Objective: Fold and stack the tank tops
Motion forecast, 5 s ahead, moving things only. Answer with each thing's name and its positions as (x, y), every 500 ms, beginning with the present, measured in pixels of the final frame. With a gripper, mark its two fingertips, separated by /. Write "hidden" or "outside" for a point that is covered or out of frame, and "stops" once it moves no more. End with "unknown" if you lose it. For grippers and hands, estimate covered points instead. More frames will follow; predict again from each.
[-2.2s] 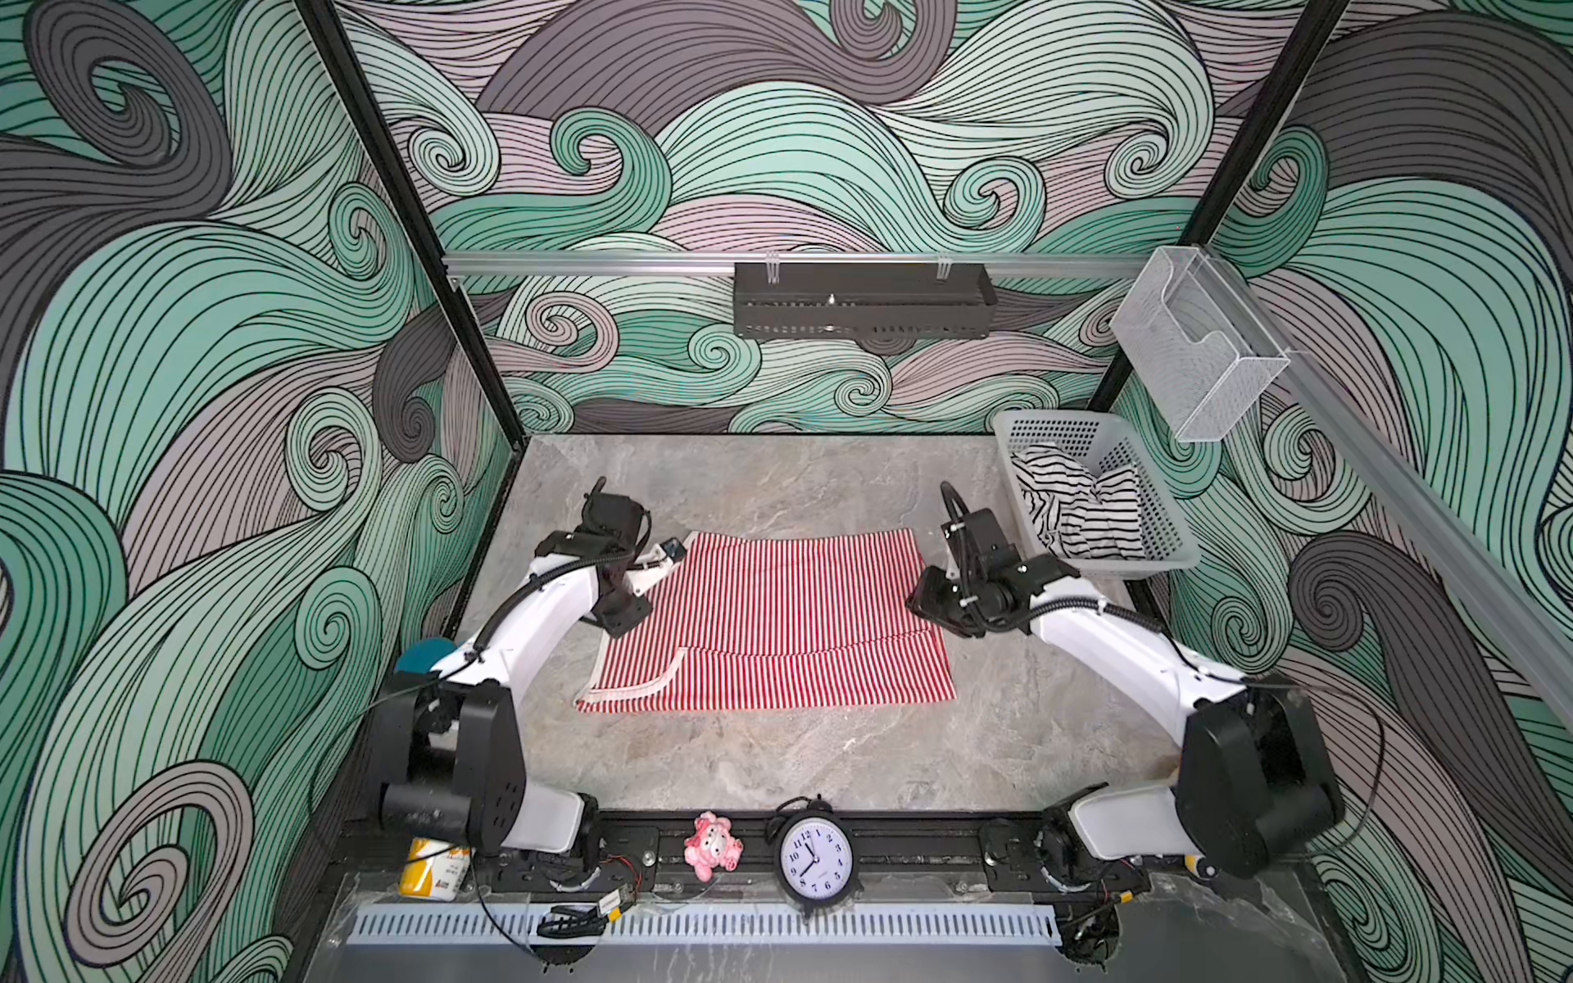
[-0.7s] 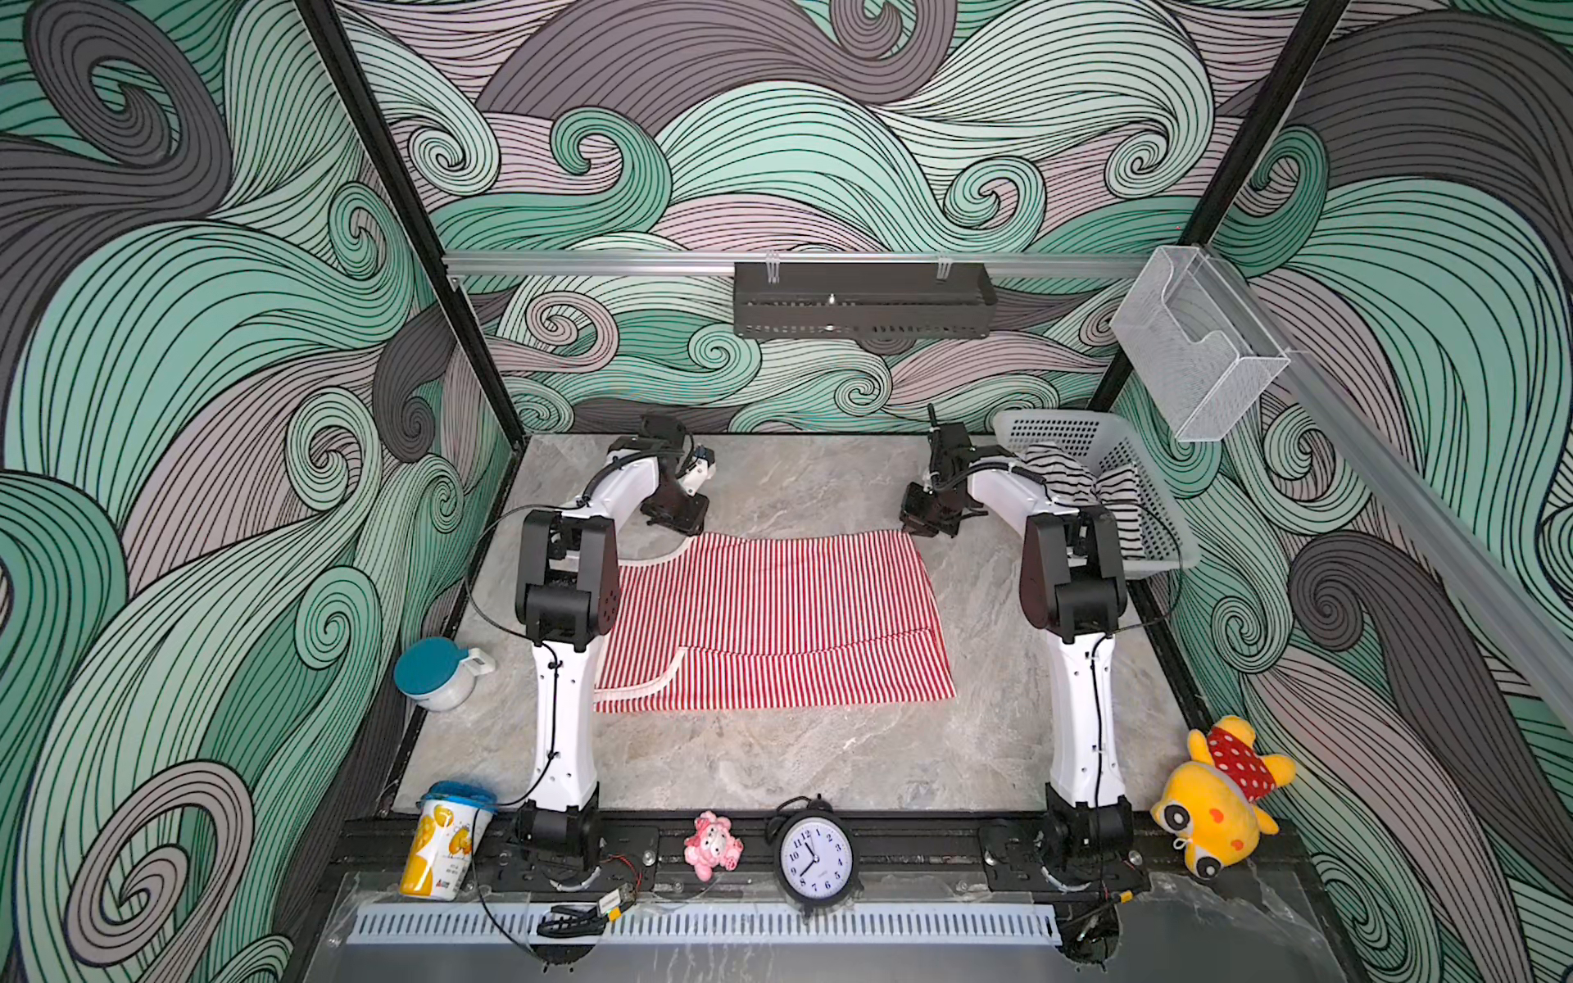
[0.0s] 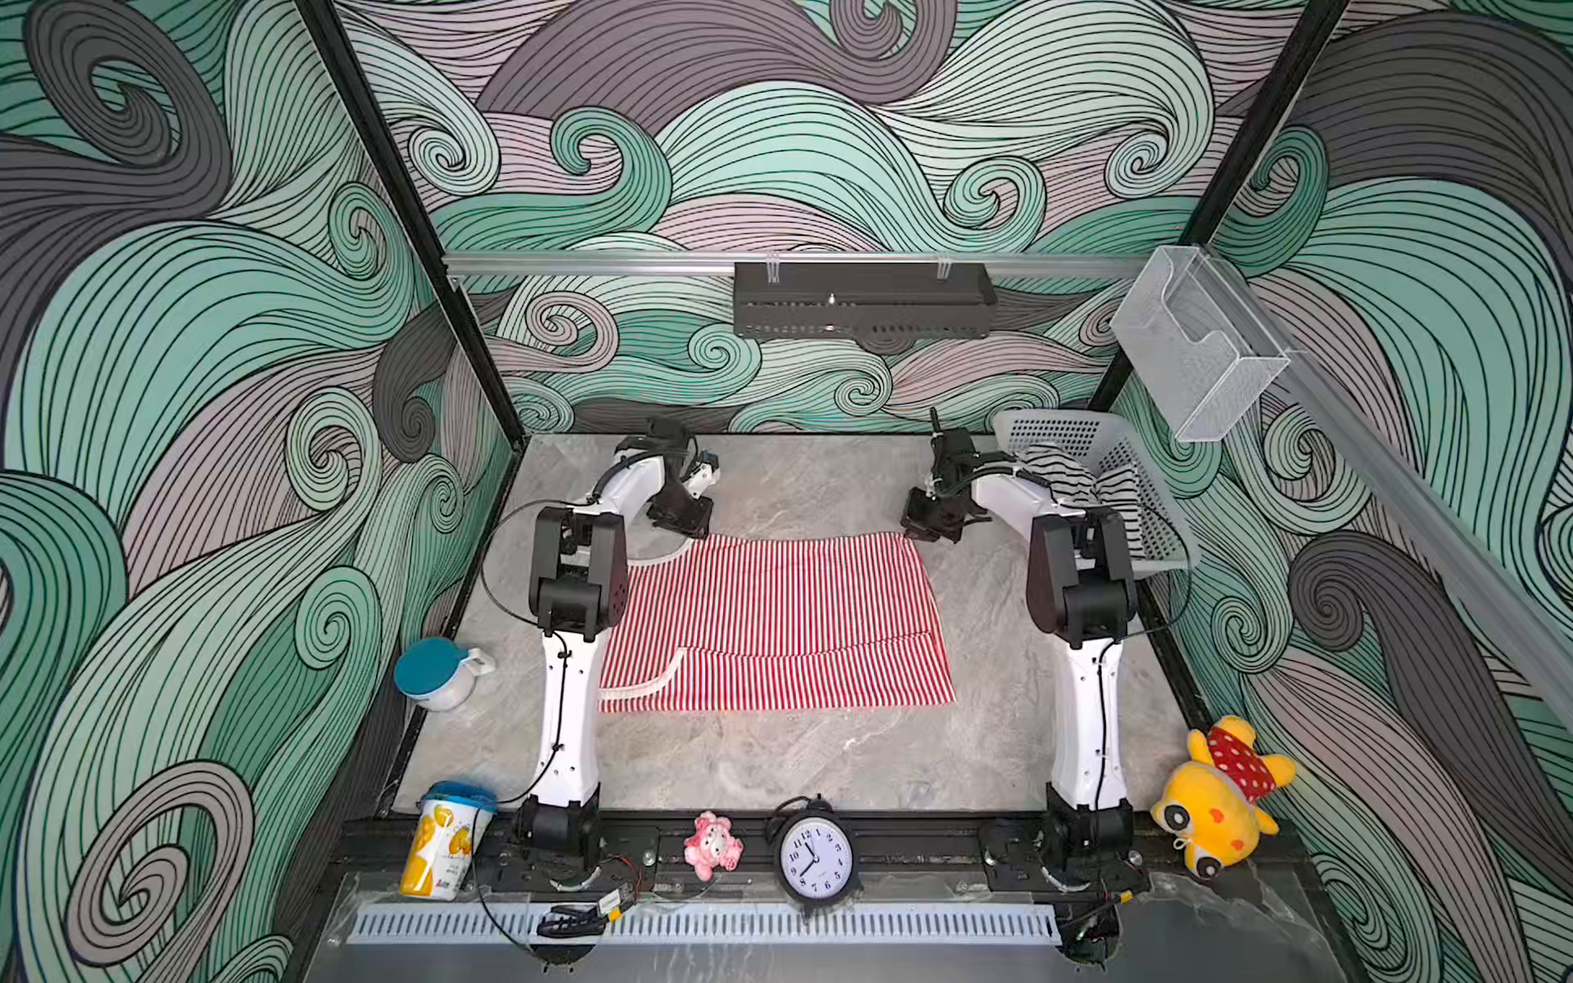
robot's left gripper: (692, 530)/(706, 535) (700, 535)/(701, 535) (694, 536)/(695, 536) (689, 562)/(690, 562) (684, 609)/(685, 610) (678, 625)/(684, 628) (690, 613)/(699, 618) (700, 641)/(708, 647) (714, 573)/(721, 578) (702, 543)/(710, 549) (695, 589)/(704, 594)
robot's right gripper: (908, 534)/(908, 534) (911, 534)/(911, 534) (918, 530)/(919, 530) (926, 552)/(926, 552) (932, 596)/(932, 596) (924, 597)/(941, 606) (891, 596)/(900, 600) (894, 614)/(906, 619) (902, 635)/(914, 642) (868, 639)/(891, 646) (874, 629)/(895, 634)

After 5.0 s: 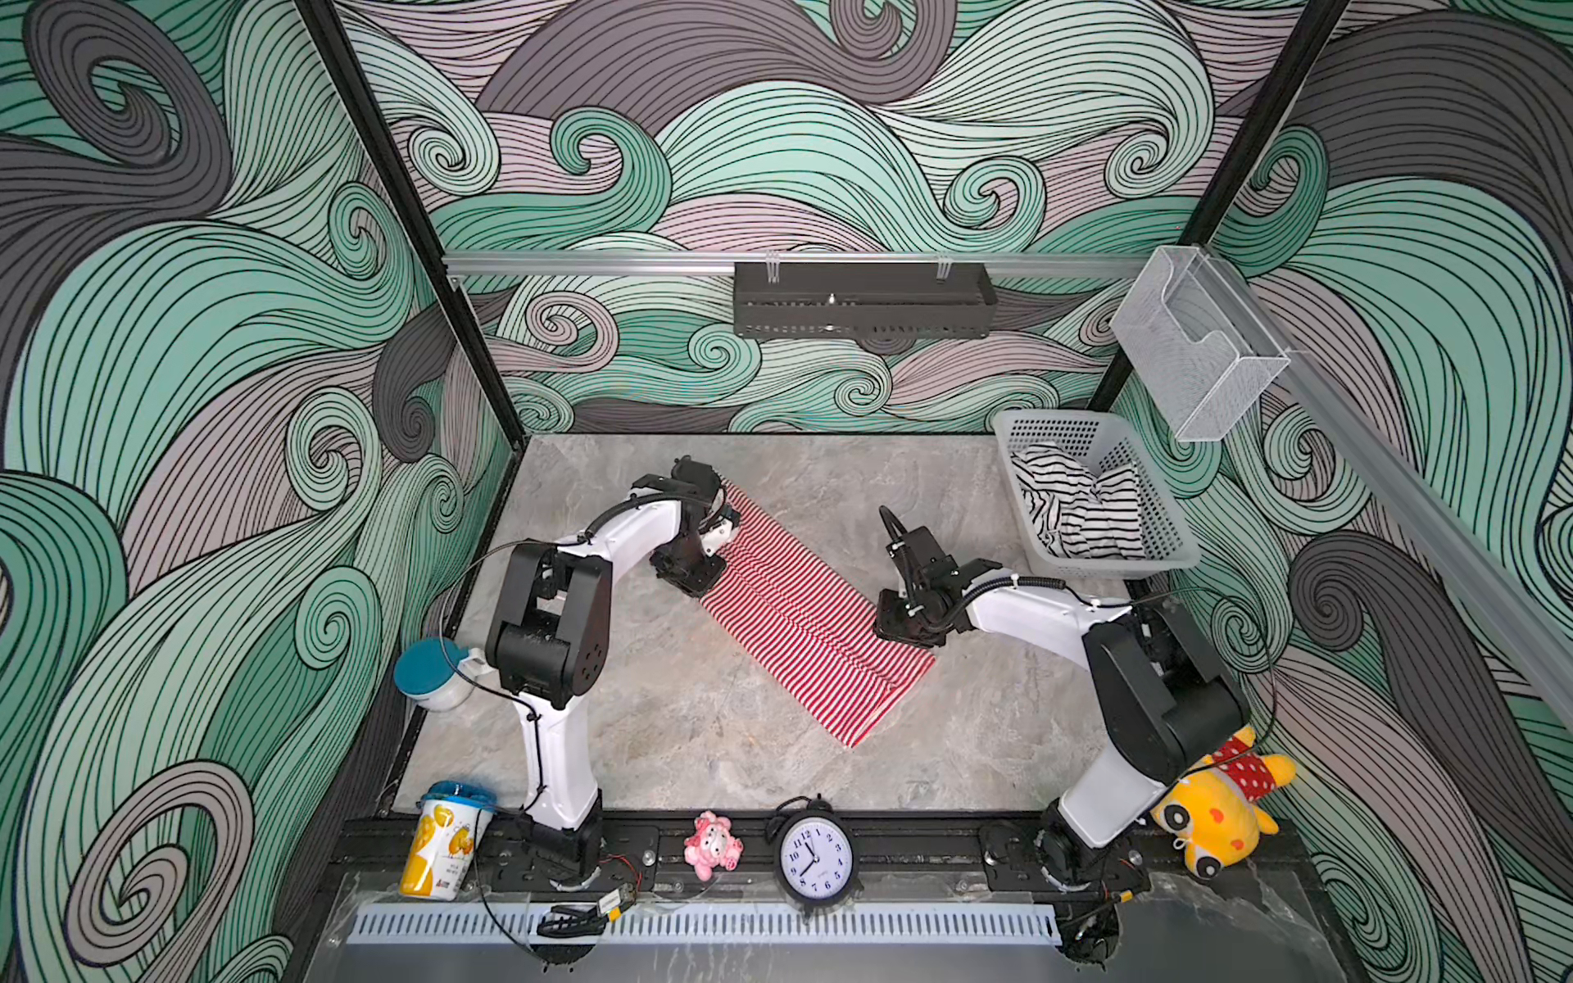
robot's left gripper: (695, 589)/(704, 594) (704, 586)/(712, 591) (719, 538)/(726, 543) (704, 553)/(716, 562) (684, 612)/(698, 624) (691, 636)/(704, 649) (702, 651)/(714, 666) (722, 686)/(731, 707) (728, 707)/(735, 728) (734, 710)/(735, 713) (743, 729)/(743, 729)
robot's right gripper: (874, 629)/(895, 634) (868, 644)/(888, 649) (838, 677)/(859, 681) (817, 675)/(858, 683) (851, 714)/(877, 725) (838, 718)/(854, 726) (843, 723)/(848, 726) (840, 716)/(841, 717) (851, 707)/(851, 707) stops

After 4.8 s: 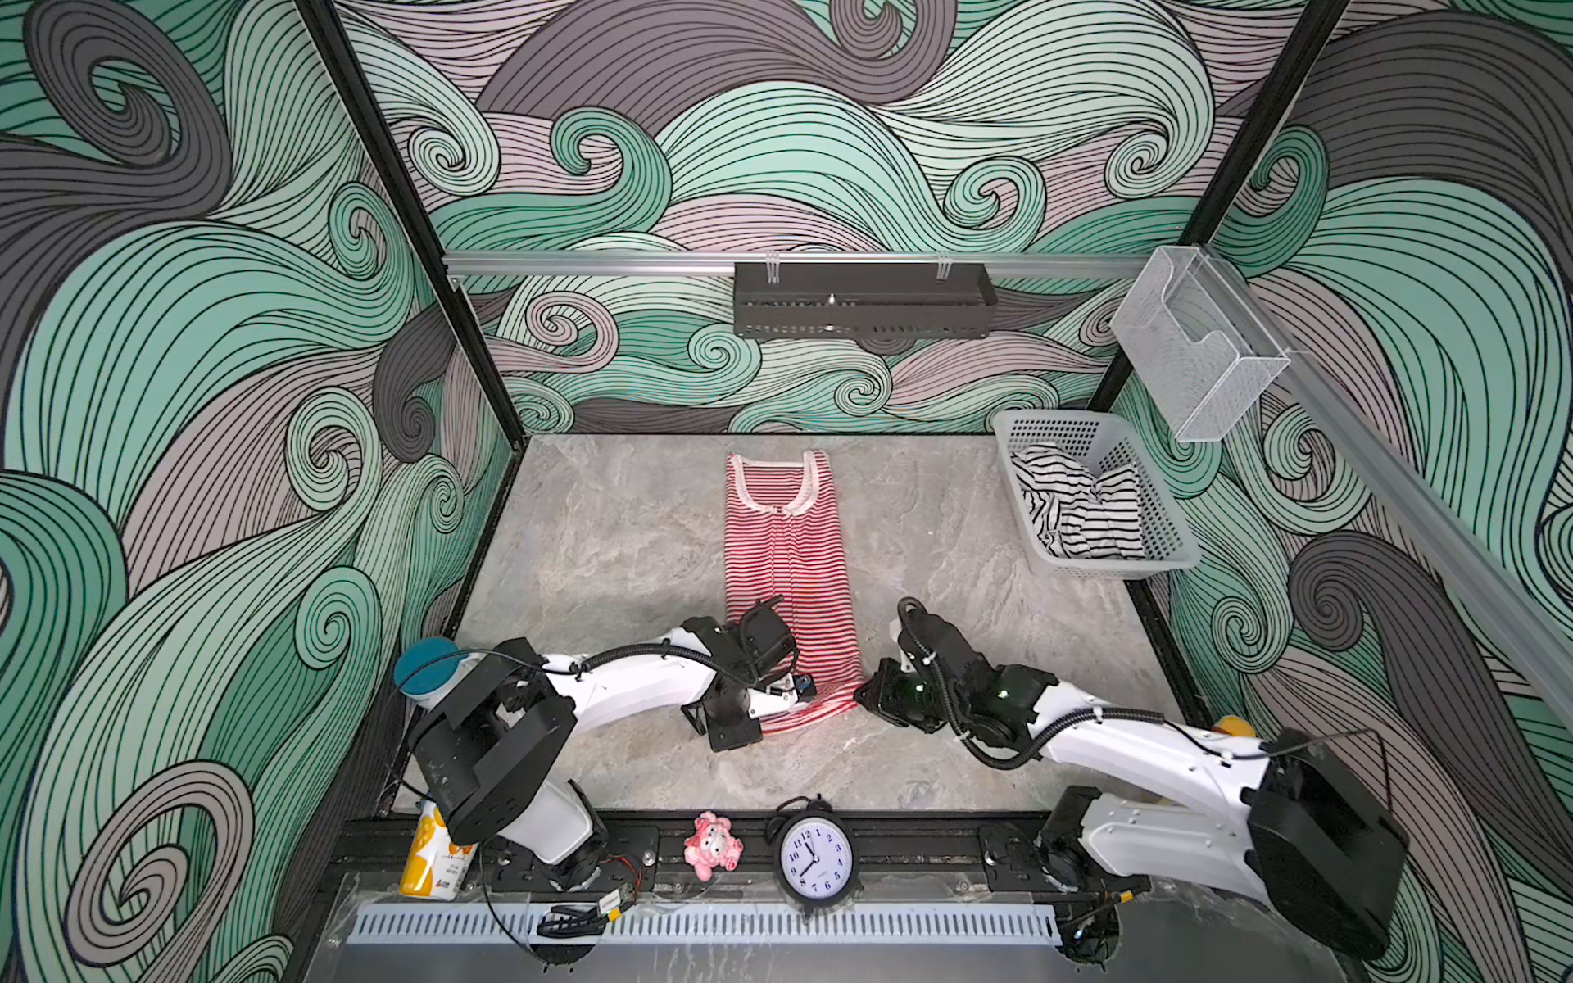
red and white striped tank top: (791, 595) (794, 585) (796, 570) (796, 564) (793, 558) (791, 555) (791, 555) (789, 553) (788, 554) (776, 565) (771, 569)
robot's left gripper: (738, 729)/(739, 730) (744, 685)/(744, 686) (743, 589)/(743, 590) (735, 551)/(736, 552) (731, 541)/(731, 542) (728, 519)/(737, 530) (734, 518)/(744, 529) (736, 535)/(745, 544) (720, 533)/(728, 543) (705, 564)/(713, 574) (697, 587)/(709, 602)
robot's right gripper: (856, 697)/(856, 697) (864, 662)/(864, 662) (865, 583)/(865, 583) (852, 538)/(852, 538) (842, 536)/(842, 536) (838, 524)/(850, 534) (847, 539)/(852, 543) (826, 593)/(832, 596) (832, 612)/(843, 616) (841, 644)/(854, 648) (844, 650)/(869, 660)

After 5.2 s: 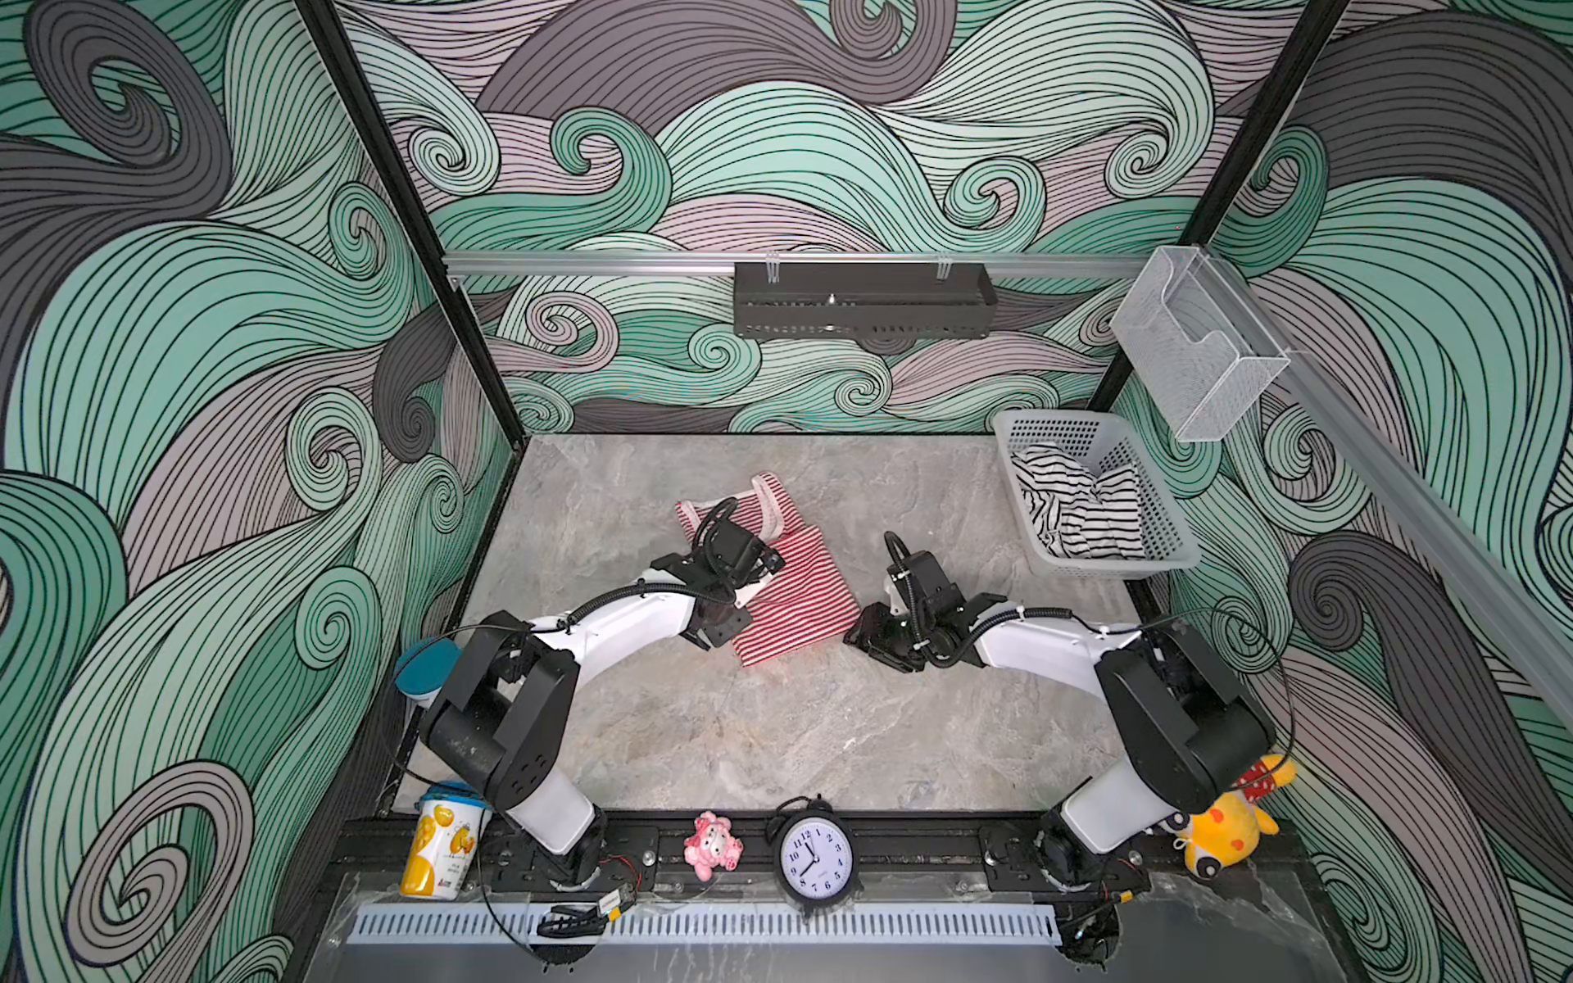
robot's left gripper: (713, 599)/(726, 616) (731, 633)/(744, 656) (745, 649)/(757, 673) (744, 661)/(753, 679) (751, 658)/(752, 662) stops
robot's right gripper: (845, 640)/(869, 652) (847, 618)/(865, 633) (847, 616)/(864, 631) (847, 614)/(863, 629) (848, 613)/(864, 628) (851, 610)/(867, 626) (846, 603)/(863, 617) (846, 613)/(862, 626) (856, 632)/(874, 645) (840, 616)/(855, 628) (850, 630)/(858, 637)

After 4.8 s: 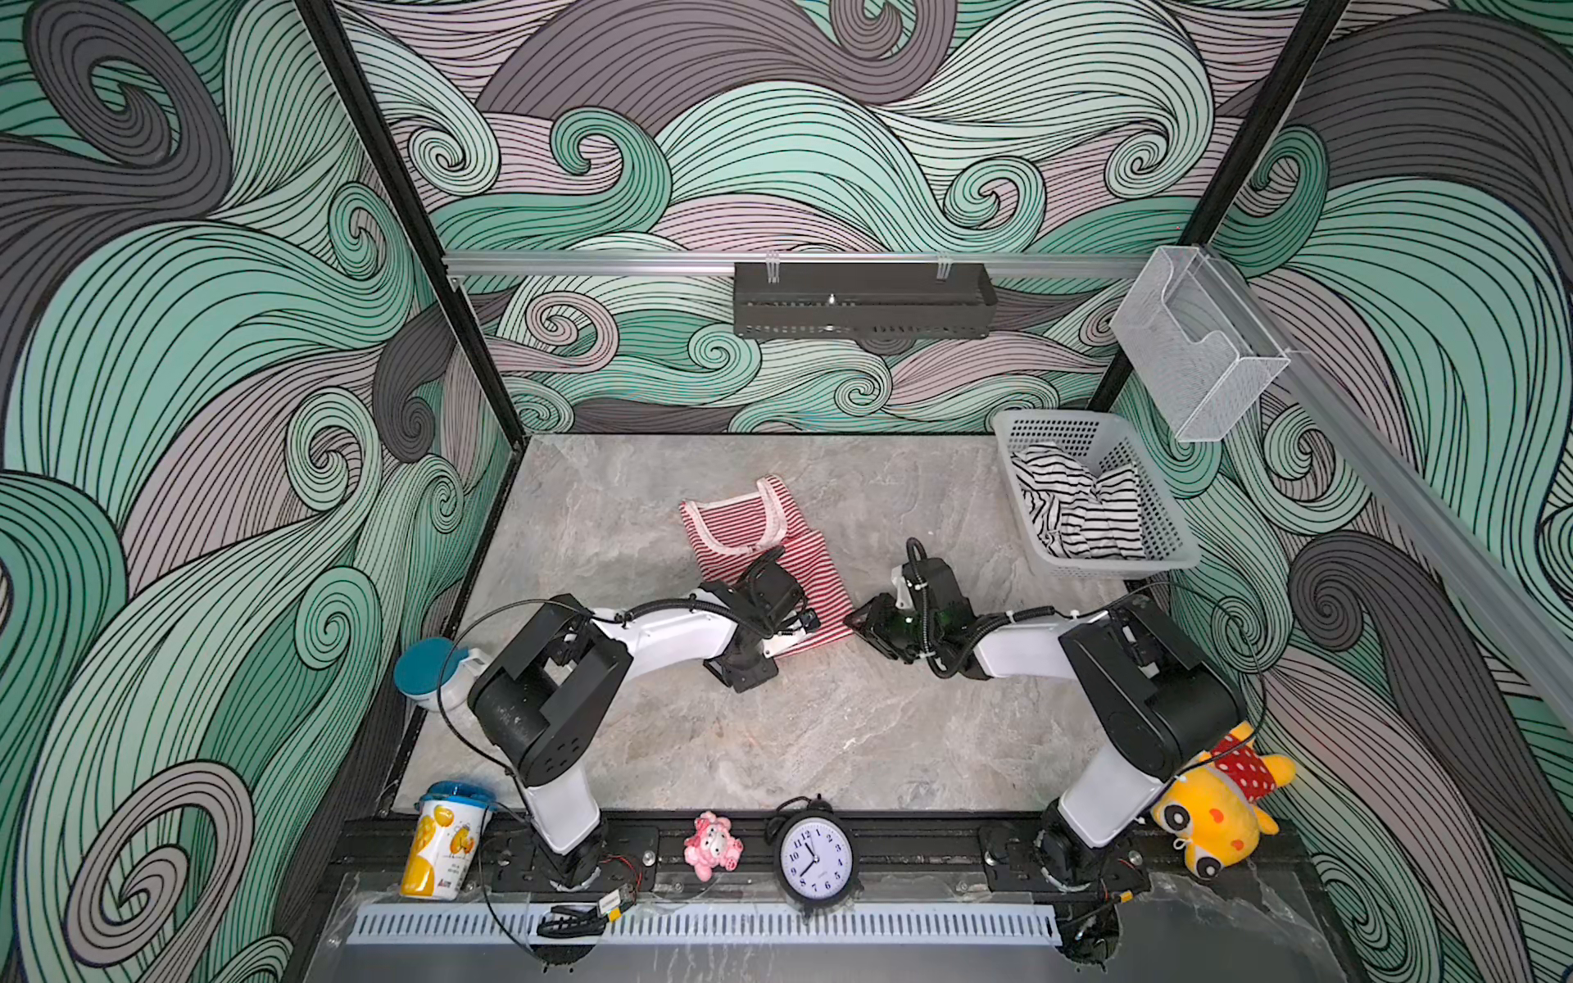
red and white striped tank top: (769, 573) (769, 573) (770, 573) (783, 582) (807, 612) (815, 649) (818, 649) (811, 638) stops
robot's left gripper: (748, 663)/(749, 664) (748, 663)/(749, 664) (748, 664)/(749, 664) (750, 668)/(751, 669) (794, 697)/(795, 698) (833, 701)/(833, 702) (784, 656)/(784, 657) (741, 631)/(742, 632) (739, 629)/(740, 630) (720, 625)/(728, 634) (744, 608)/(753, 618)
robot's right gripper: (846, 623)/(858, 633) (851, 630)/(856, 634) (852, 630)/(854, 632) (863, 641)/(863, 641) (907, 643)/(907, 643) (929, 616)/(929, 617) (875, 568)/(876, 568) (834, 560)/(834, 560) (829, 555)/(831, 556) (819, 538)/(836, 545) (811, 568)/(813, 569)

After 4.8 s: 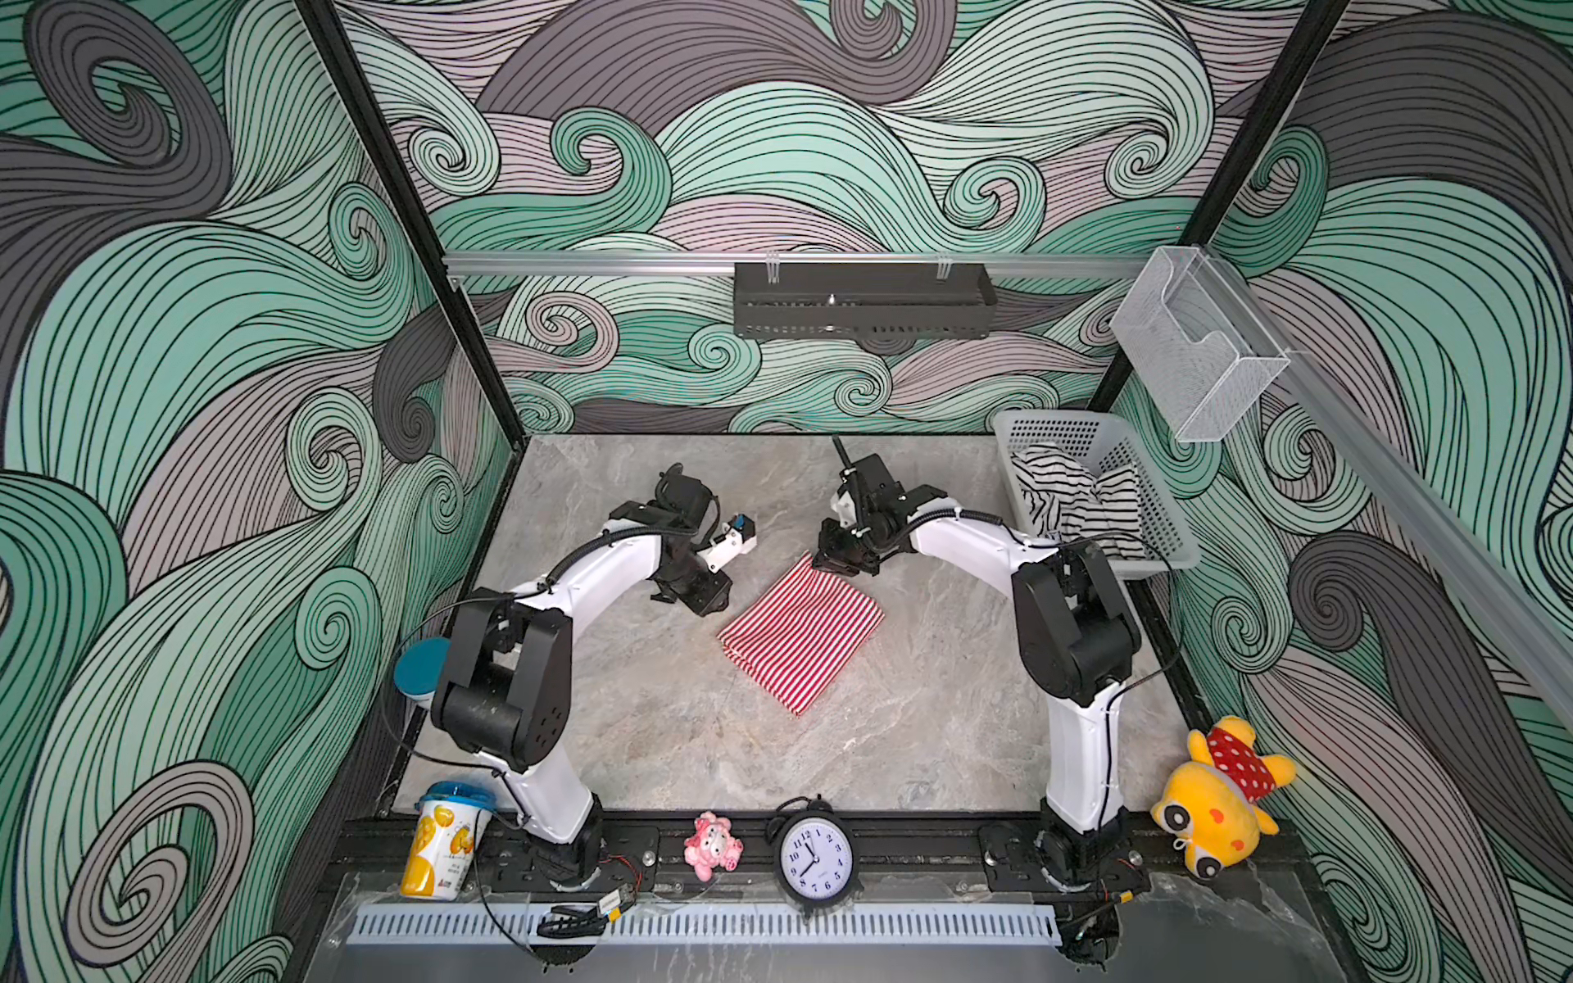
red and white striped tank top: (801, 634) (801, 634) (797, 630) (736, 590) (677, 564) (659, 560) (654, 563) (613, 568) (570, 572) stops
robot's left gripper: (718, 598)/(727, 606) (763, 643)/(771, 653) (749, 651)/(756, 660) (693, 589)/(701, 597) (599, 542)/(605, 549) (703, 532)/(711, 540) (715, 562)/(723, 568) (670, 571)/(678, 577) (626, 573)/(635, 578) (617, 572)/(626, 577) (688, 547)/(699, 554)
robot's right gripper: (815, 564)/(819, 565) (801, 561)/(804, 563) (805, 556)/(815, 561) (818, 582)/(834, 588) (804, 587)/(821, 594) (816, 594)/(839, 603) (828, 598)/(853, 607) (825, 591)/(849, 600) (824, 591)/(848, 600) (838, 580)/(865, 591) (973, 454)/(1021, 483)

